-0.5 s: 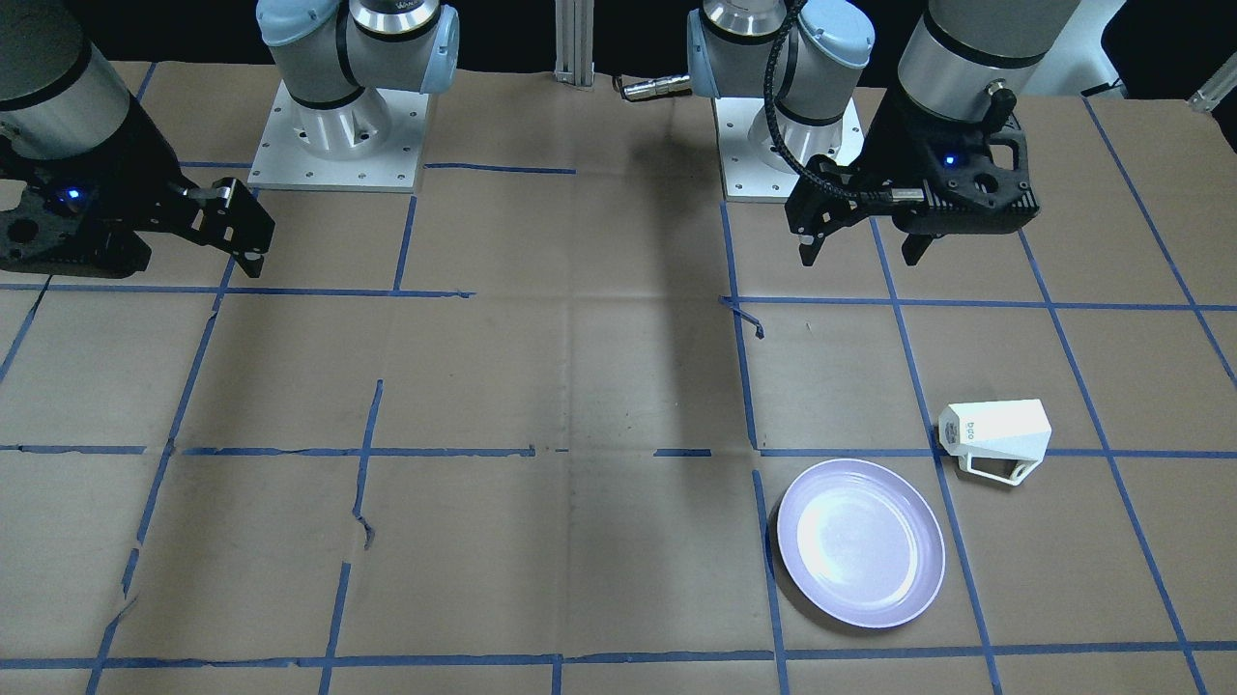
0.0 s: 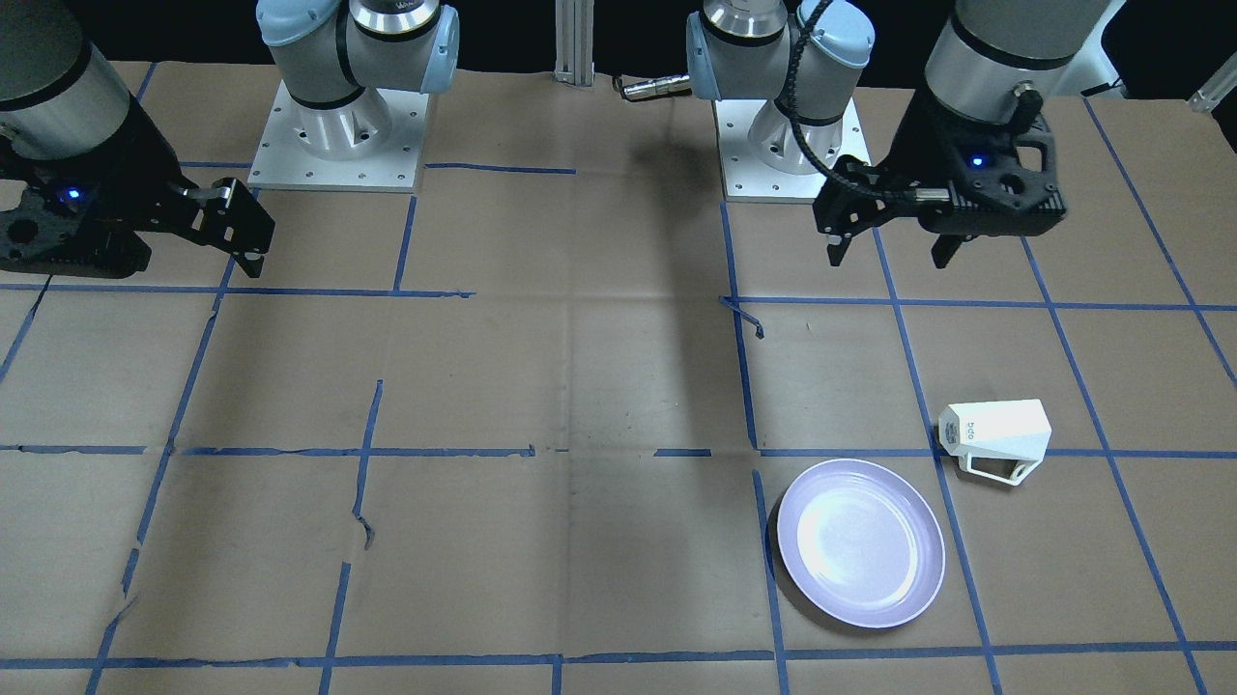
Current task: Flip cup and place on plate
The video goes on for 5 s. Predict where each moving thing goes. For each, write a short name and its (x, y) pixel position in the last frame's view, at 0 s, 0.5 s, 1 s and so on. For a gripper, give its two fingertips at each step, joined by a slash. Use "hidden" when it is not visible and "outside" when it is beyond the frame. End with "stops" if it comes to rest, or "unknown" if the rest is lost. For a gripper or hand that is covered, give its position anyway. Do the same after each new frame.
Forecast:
white faceted cup: (995, 436) (995, 436) (995, 436) (995, 436) (995, 436) (995, 437) (995, 437) (995, 438) (984, 447) (945, 474) (907, 502)
robot's left gripper: (935, 261)/(840, 260) (1078, 263)/(981, 258) (1174, 285)/(1090, 270) (1186, 341)/(1124, 318) (1118, 408)/(1079, 380) (1054, 432)/(1030, 405) (1023, 426)/(1010, 407) (1030, 416)/(1027, 414) (983, 429)/(981, 428) (898, 484)/(894, 483) (855, 505)/(852, 504)

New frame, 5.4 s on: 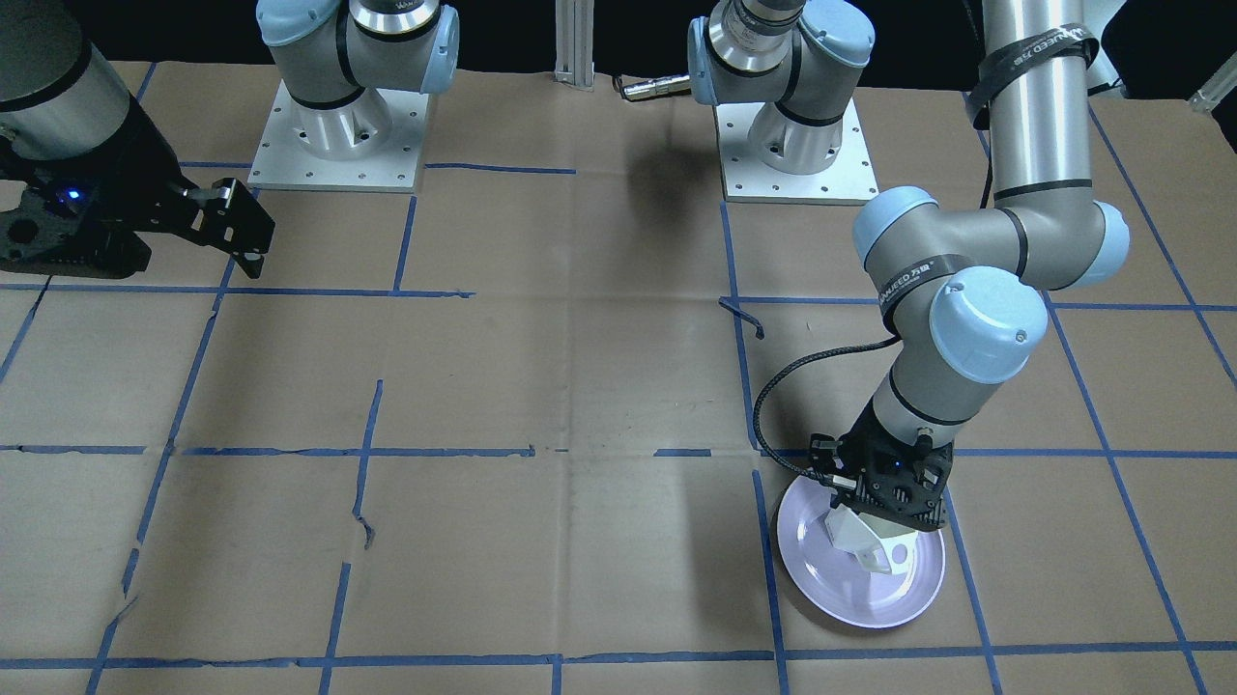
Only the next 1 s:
robot's left gripper: (853, 506)/(841, 502) (888, 480)/(816, 464) (869, 386)/(778, 374)

